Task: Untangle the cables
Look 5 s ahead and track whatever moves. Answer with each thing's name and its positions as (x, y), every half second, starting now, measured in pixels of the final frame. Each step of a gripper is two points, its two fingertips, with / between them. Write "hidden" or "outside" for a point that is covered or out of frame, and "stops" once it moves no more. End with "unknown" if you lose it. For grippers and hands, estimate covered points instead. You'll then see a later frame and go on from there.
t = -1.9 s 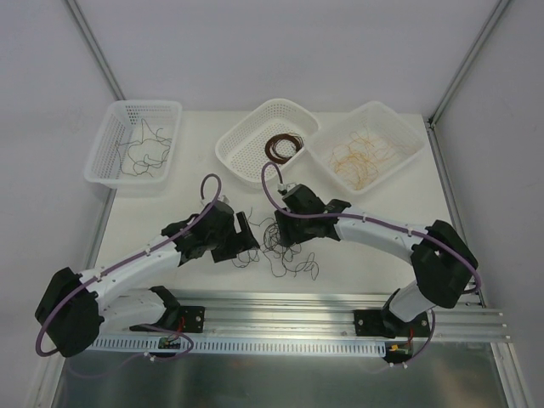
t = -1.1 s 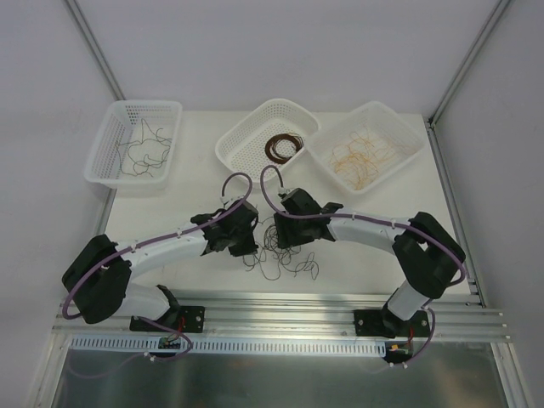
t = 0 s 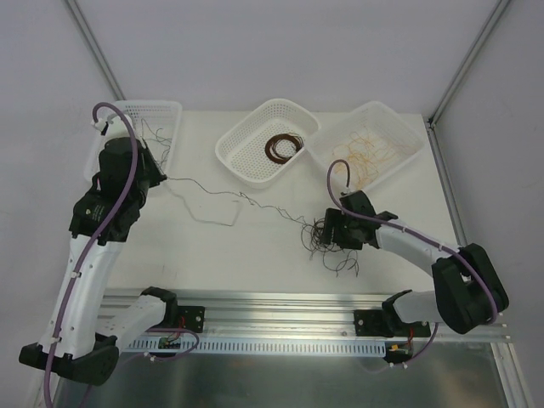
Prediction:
thin black cable: (230, 204) (167, 147) (152, 135) (133, 140) (138, 150) stops
thin black cable: (330, 244) (326, 246) (325, 247) (325, 247) (325, 247) (325, 247) (321, 247) (304, 251) (298, 250) (298, 250) (277, 238)
thin black cable: (328, 241) (339, 241) (341, 241) (341, 241) (341, 241) (341, 241) (336, 241) (313, 241) (310, 238) (312, 238) (324, 236)
tangled dark brown cable: (326, 238) (342, 240) (346, 243) (346, 243) (346, 243) (346, 243) (341, 243) (318, 240) (311, 236) (312, 236) (326, 235)
robot's left gripper: (151, 163)/(152, 163) (115, 119)/(116, 119) (118, 93)/(120, 92) (101, 79)/(103, 79) (101, 108)/(132, 100) (165, 154)/(194, 146) (235, 231)/(261, 236) (239, 241)/(263, 246) (253, 250)/(275, 257) (278, 252)/(287, 257) (273, 250)/(274, 250)
robot's right gripper: (321, 241)/(340, 245) (337, 245)/(357, 250) (340, 237)/(365, 242) (343, 228)/(370, 231) (346, 232)/(373, 235) (347, 231)/(375, 234) (348, 240)/(374, 243) (325, 245)/(338, 246) (309, 236)/(318, 237) (313, 238)/(322, 239) (329, 238)/(335, 240)

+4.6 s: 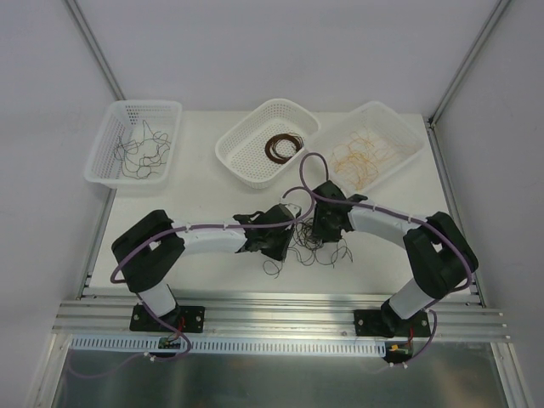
thin black cable: (298, 250) (270, 234) (244, 220) (235, 220) (259, 244) (257, 251) (257, 251) (257, 249) (251, 239) (193, 176) (187, 147)
thin black cable: (313, 238) (329, 236) (343, 234) (344, 238) (349, 238) (349, 241) (349, 241) (349, 241) (348, 241) (341, 232) (345, 232)
tangled dark brown cable: (313, 236) (331, 235) (348, 235) (350, 241) stops
robot's left gripper: (282, 255)/(285, 256) (258, 239)/(259, 239) (194, 205)/(195, 205) (186, 209)/(189, 209) (194, 217)/(216, 216) (206, 234)/(228, 229) (216, 237)/(234, 230) (228, 238)/(238, 235) (223, 222)/(224, 222) (169, 155)/(170, 155) (148, 112)/(149, 112)
robot's right gripper: (314, 238)/(323, 240) (338, 238)/(343, 240) (362, 239)/(367, 242) (372, 240)/(377, 243) (347, 220)/(366, 220) (284, 242)/(295, 234) (257, 255)/(269, 250) (259, 256)/(261, 256) (284, 249)/(284, 249) (361, 232)/(361, 232) (356, 237)/(356, 237)

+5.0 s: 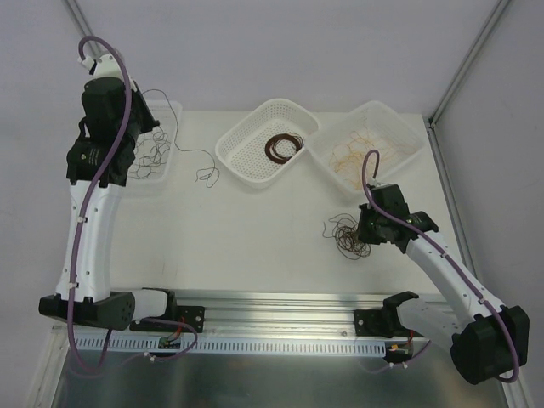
thin black cable: (187, 145) (132, 106) (140, 148) stops
thin black cable: (345, 232) (343, 234) (339, 234) (328, 235) (318, 227) (317, 229) (313, 231) (306, 230) (296, 230) (270, 219) (218, 203)
tangled dark brown cable: (353, 243) (353, 243) (353, 243) (353, 243) (353, 243) (353, 243) (353, 243) (353, 243) (353, 243) (350, 243) (333, 238)
robot's left gripper: (145, 109)/(147, 108) (107, 74)/(109, 74) (113, 128)/(142, 116) (192, 166)/(220, 162) (250, 216)/(272, 226) (275, 215)/(295, 227) (291, 222)/(292, 222) (272, 220)/(273, 220) (264, 223)/(265, 223) (235, 210)/(236, 211) (149, 182)/(151, 182)
robot's right gripper: (355, 237)/(355, 237) (350, 239)/(350, 239) (342, 237)/(342, 237) (319, 222)/(319, 222) (297, 208)/(297, 208) (284, 211)/(284, 211) (288, 210)/(289, 210) (322, 204)/(340, 207) (337, 227)/(349, 229) (341, 232)/(345, 233) (361, 227)/(363, 228)

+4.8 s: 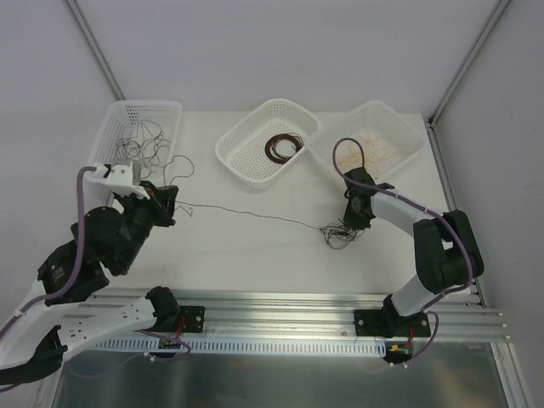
thin black cable: (231, 202) (191, 205) (211, 208) (241, 215) (246, 222) (245, 221) (240, 209) (216, 191) (197, 197) (211, 217) (213, 220)
tangled dark brown cable: (341, 235) (316, 244) (304, 246) (300, 246) (298, 247) (297, 244) (324, 239) (345, 228) (313, 240) stops
robot's left gripper: (174, 185)/(175, 186) (107, 183)/(109, 183) (144, 181)/(145, 181) (217, 200)/(218, 200) (218, 204)/(219, 204) (218, 204)/(220, 204) (193, 191)/(194, 191) (129, 160)/(130, 160) (125, 157)/(127, 156) (164, 202)/(165, 201) (167, 203)/(168, 203)
robot's right gripper: (350, 226)/(353, 227) (383, 229)/(385, 230) (374, 224)/(381, 227) (318, 225)/(334, 224) (287, 250)/(305, 245) (279, 244)/(297, 242) (312, 235)/(312, 235) (371, 230)/(371, 230) (381, 237)/(381, 237) (339, 222)/(355, 221) (286, 228)/(297, 220)

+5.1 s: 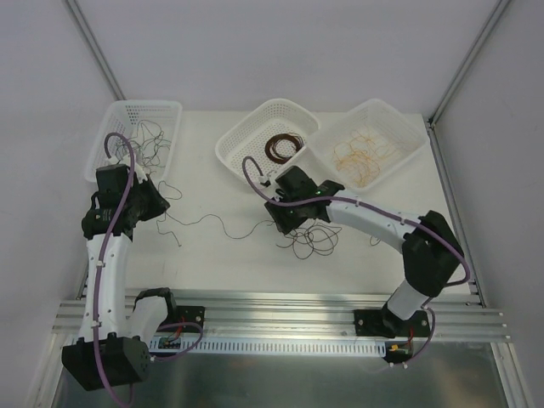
thin black cable: (213, 220) (214, 220) (214, 220) (213, 217) (223, 216) (225, 210) (224, 203) (218, 205) (211, 206) (191, 194) (100, 165)
tangled dark brown cable: (311, 239) (311, 239) (311, 239) (312, 235) (320, 229) (332, 222) (342, 216) (336, 222) (331, 228) (357, 236) (370, 240)
robot's left gripper: (167, 204)/(168, 203) (168, 205)/(169, 204) (168, 205)/(169, 204) (160, 206)/(161, 205) (143, 207)/(145, 206) (115, 191)/(117, 191) (124, 185)/(126, 184) (146, 180)/(148, 180) (139, 173)/(140, 172) (105, 156)/(107, 156) (85, 125)/(86, 124)
robot's right gripper: (280, 229)/(290, 220) (265, 228)/(272, 220) (269, 224)/(271, 221) (287, 204)/(287, 204) (349, 192)/(349, 192) (364, 194)/(364, 194) (373, 199)/(373, 199) (316, 218)/(338, 216) (292, 220)/(313, 213) (351, 231)/(366, 232) (356, 226)/(371, 230)

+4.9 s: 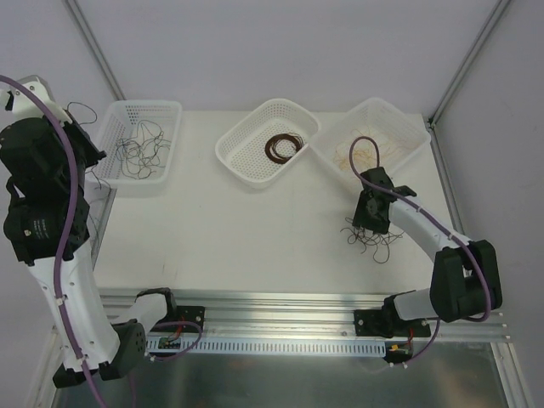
thin black cable: (90, 174) (142, 128) (139, 95) (126, 76) (119, 96) (131, 127) (136, 143) (137, 149) (136, 151) (134, 153) (132, 154)
tangled dark brown cable: (371, 241) (367, 240) (367, 239) (369, 237) (369, 236) (369, 235) (369, 235) (369, 235) (364, 236) (331, 243) (298, 250)
robot's left gripper: (84, 133)/(86, 132) (91, 75)/(93, 74) (96, 39)/(98, 38) outside (63, 29)/(64, 28) (110, 105)/(111, 104) (133, 150)/(135, 149) (117, 143)/(135, 133) (123, 155)/(150, 138) (178, 209)/(204, 202) (186, 223)/(211, 219)
robot's right gripper: (358, 227)/(373, 231) (336, 226)/(359, 228) (326, 227)/(353, 228) (321, 222)/(347, 222) (318, 222)/(344, 222) (317, 223)/(343, 223) (318, 224)/(344, 224) (327, 218)/(354, 217) (357, 214)/(385, 220) (368, 223)/(392, 237) (324, 231)/(349, 233)

